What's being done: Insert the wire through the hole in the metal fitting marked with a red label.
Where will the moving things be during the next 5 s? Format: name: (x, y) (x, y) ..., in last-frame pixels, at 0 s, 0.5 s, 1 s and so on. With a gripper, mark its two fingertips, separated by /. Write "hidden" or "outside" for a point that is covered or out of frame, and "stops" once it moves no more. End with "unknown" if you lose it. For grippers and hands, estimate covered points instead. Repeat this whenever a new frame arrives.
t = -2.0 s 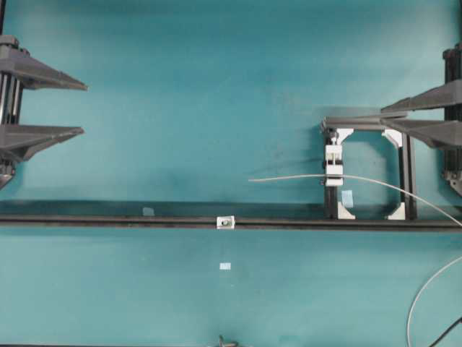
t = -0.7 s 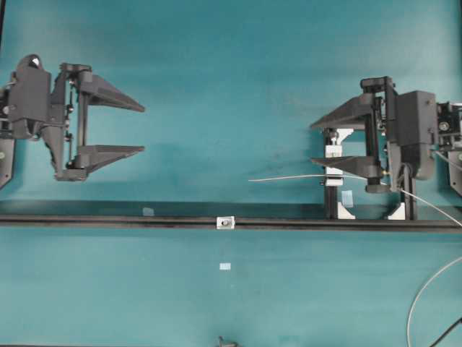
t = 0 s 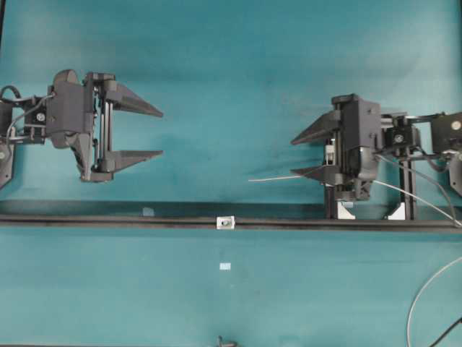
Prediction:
thin white wire: (386, 185) (386, 185) (386, 185) (386, 185) (386, 185) (386, 185) (385, 184) (388, 186) (394, 185) (402, 193) (408, 201)
robot's left gripper: (161, 120)/(161, 152) (161, 119)/(161, 151) (162, 118)/(162, 151) (160, 119)/(160, 151) (160, 119)/(160, 151) (158, 120)/(158, 152) (158, 120)/(157, 152) (158, 115)/(159, 147) (161, 104)/(163, 136) (150, 104)/(152, 137) (155, 123)/(155, 155)
robot's right gripper: (297, 173)/(299, 140) (285, 184)/(287, 153) (281, 188)/(283, 157) (279, 190)/(282, 159) (279, 185)/(281, 165) (278, 176)/(278, 174) (277, 176)/(277, 174) (282, 173)/(282, 171) (291, 169)/(291, 167) (306, 176)/(306, 174) (304, 192)/(304, 190)

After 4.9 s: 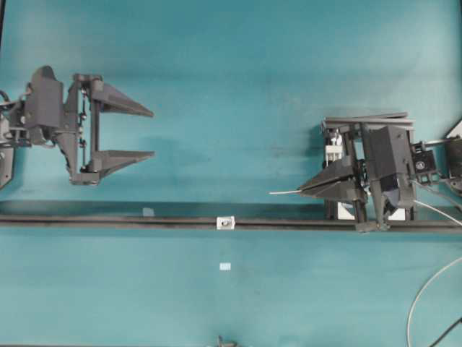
thin white wire: (409, 199) (407, 211) (410, 235) (410, 238) (410, 237) (408, 238) (405, 238) (401, 237) (397, 236) (392, 236) (388, 236)
robot's left gripper: (152, 118)/(152, 151) (161, 138)/(160, 169) (163, 157)/(161, 188) (157, 164)/(155, 194) (157, 173)/(154, 202) (158, 176)/(155, 206) (165, 182)/(162, 212) (171, 187)/(167, 217) (173, 190)/(169, 219) stops
robot's right gripper: (306, 191)/(306, 189) (298, 203)/(298, 201) (302, 221)/(302, 219) (302, 223)/(302, 221) (302, 222)/(302, 220) (299, 225)/(300, 223) (296, 227)/(296, 225) (290, 226)/(291, 225) (284, 222)/(284, 220) (277, 219)/(277, 217) (272, 222)/(272, 220)

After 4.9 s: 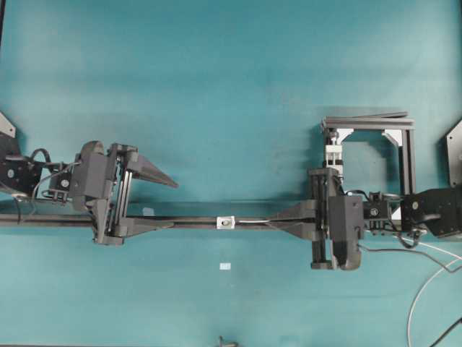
thin white wire: (388, 236) (385, 236) (380, 236) (375, 235) (370, 234) stops
robot's left gripper: (173, 190)/(169, 219) (173, 190)/(170, 219) (173, 190)/(170, 219) (177, 186)/(174, 216) (185, 184)/(183, 214) (196, 187)/(194, 217) (213, 192)/(212, 221) (215, 196)/(214, 224) (209, 202)/(207, 229) (215, 207)/(213, 235) (216, 221)/(216, 222)
robot's right gripper: (272, 221)/(272, 219) (269, 220)/(269, 218) (264, 218)/(264, 216) (257, 215)/(257, 213) (250, 215)/(250, 214) (246, 217)/(245, 215) stops

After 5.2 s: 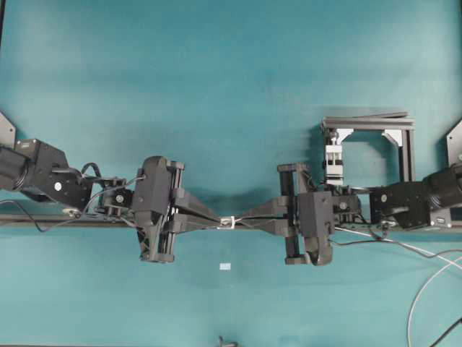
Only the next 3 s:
thin white wire: (366, 234) (366, 234) (364, 237) (356, 241) (344, 240) (331, 239) (327, 238)
robot's left gripper: (216, 223)/(216, 223) (216, 223)/(216, 223) (216, 223)/(216, 223) (196, 222)/(196, 222) (158, 220)/(158, 220) (144, 221)/(144, 221) (148, 218)/(146, 227)
robot's right gripper: (246, 215)/(246, 213) (246, 215)/(246, 213) (245, 226)/(245, 196) (253, 240)/(251, 194) stops

